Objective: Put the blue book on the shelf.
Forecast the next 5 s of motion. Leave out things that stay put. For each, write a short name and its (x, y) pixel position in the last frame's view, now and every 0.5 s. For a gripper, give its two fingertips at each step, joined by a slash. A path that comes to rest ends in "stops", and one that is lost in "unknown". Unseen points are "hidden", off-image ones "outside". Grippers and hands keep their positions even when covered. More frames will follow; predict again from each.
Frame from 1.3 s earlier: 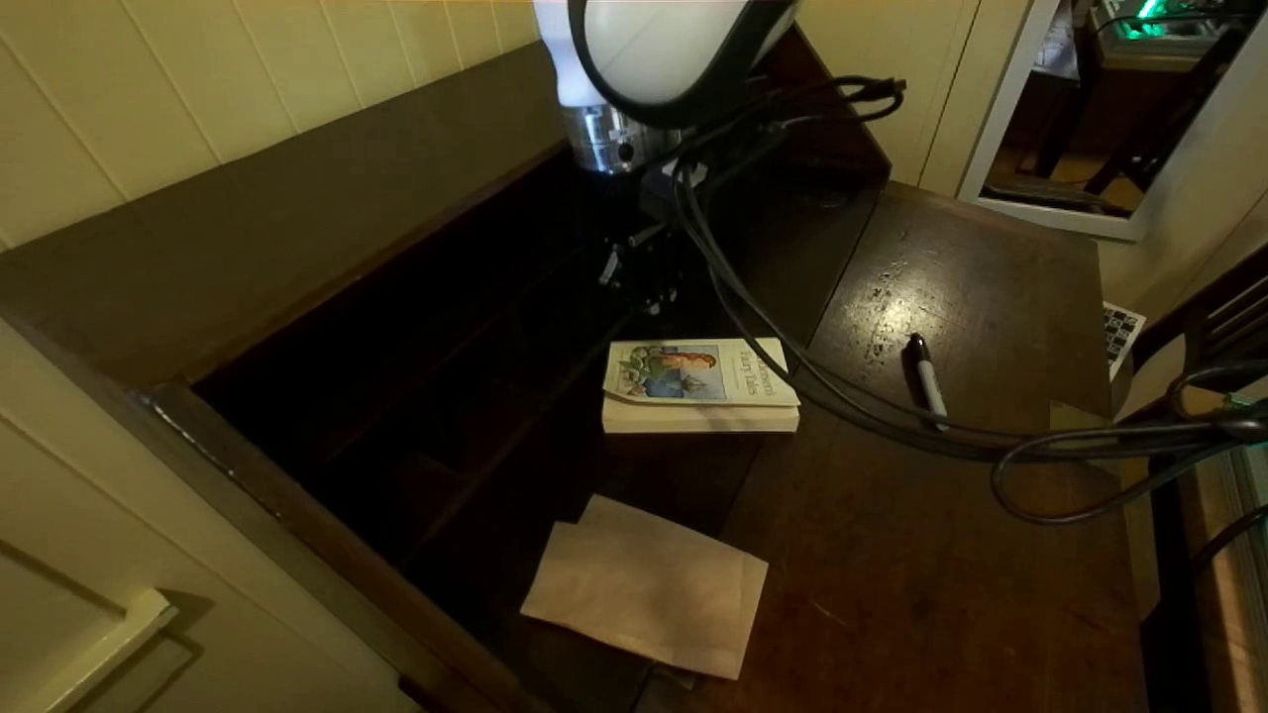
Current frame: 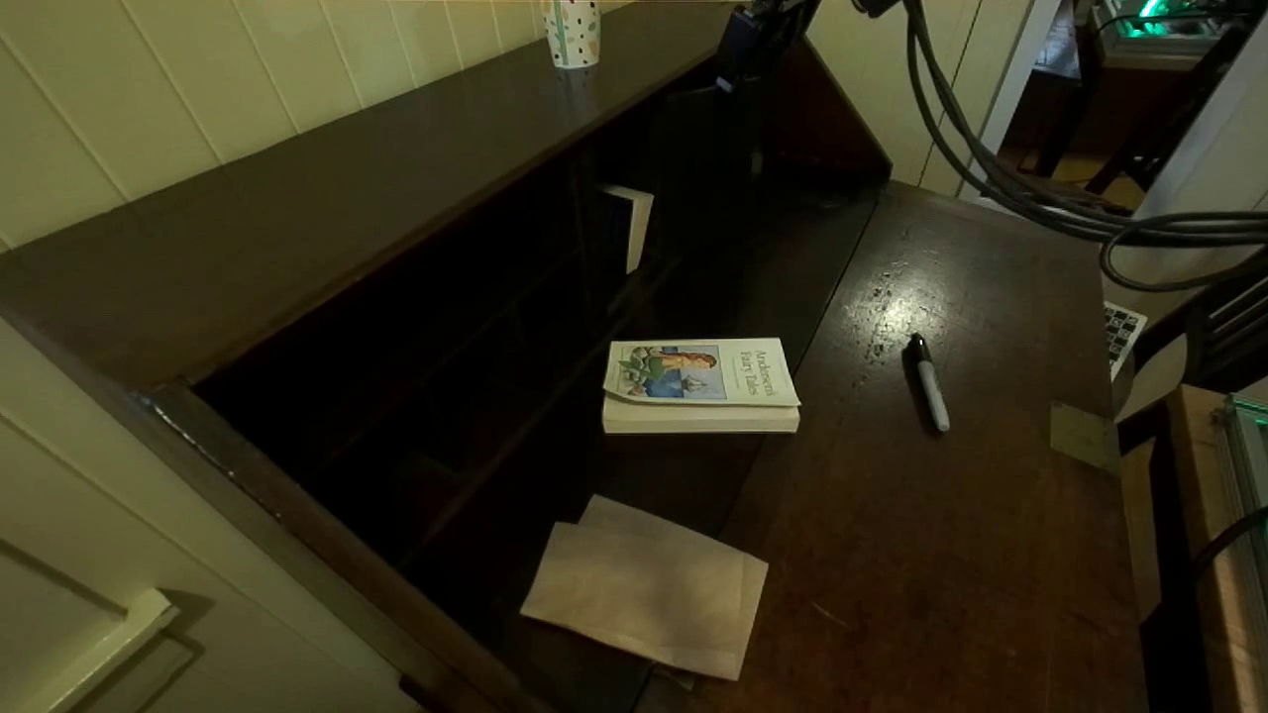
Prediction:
small dark wooden cabinet door: (707, 166) (707, 166) (707, 166) (707, 166) (707, 166) (708, 167) (712, 175) (717, 184) (679, 203) (643, 203) (633, 199)
gripper: (762, 75)/(722, 105) (784, 33)/(749, 69) (791, 34)/(762, 70) (780, 58)/(755, 96) (746, 50)/(721, 85) (744, 72)/(721, 102) (740, 102)/(721, 124) (724, 134)/(710, 153) (691, 163)/(680, 183) (651, 186)/(645, 209) (632, 194)/(624, 221)

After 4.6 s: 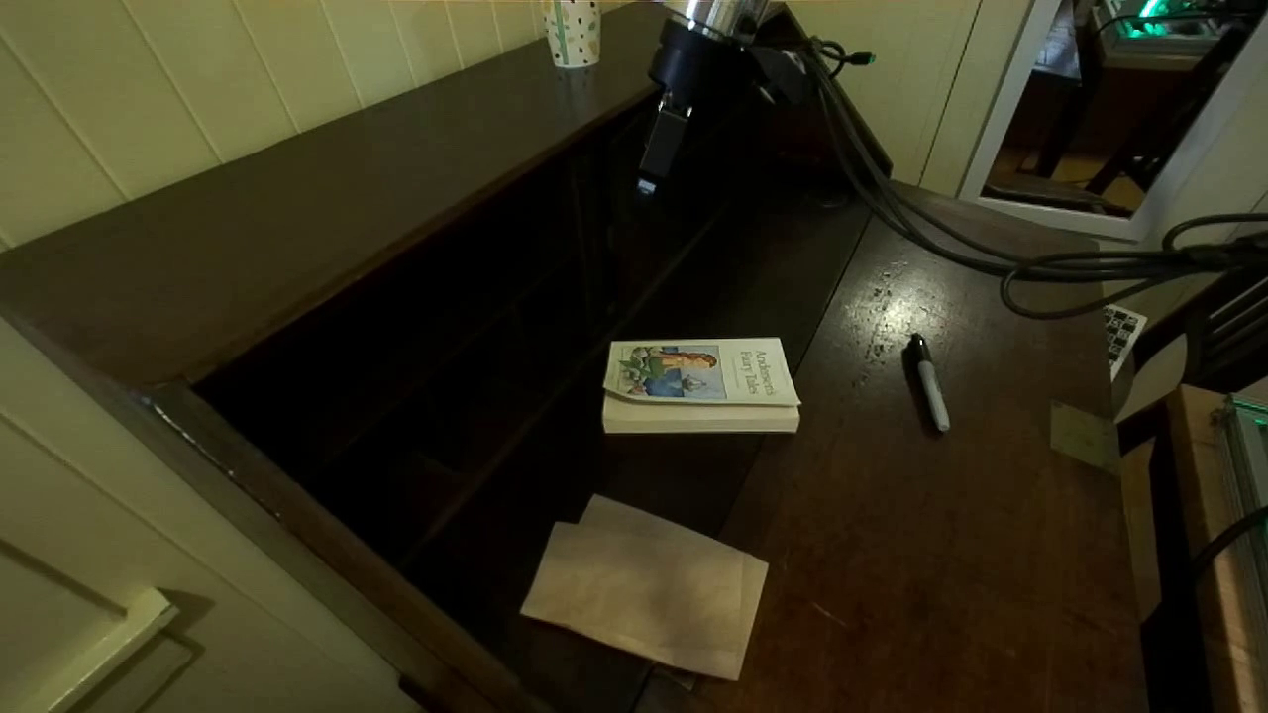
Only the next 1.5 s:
gripper: (645, 188)/(639, 212) (632, 193)/(624, 221) (653, 180)/(636, 208) (720, 163)/(695, 200)

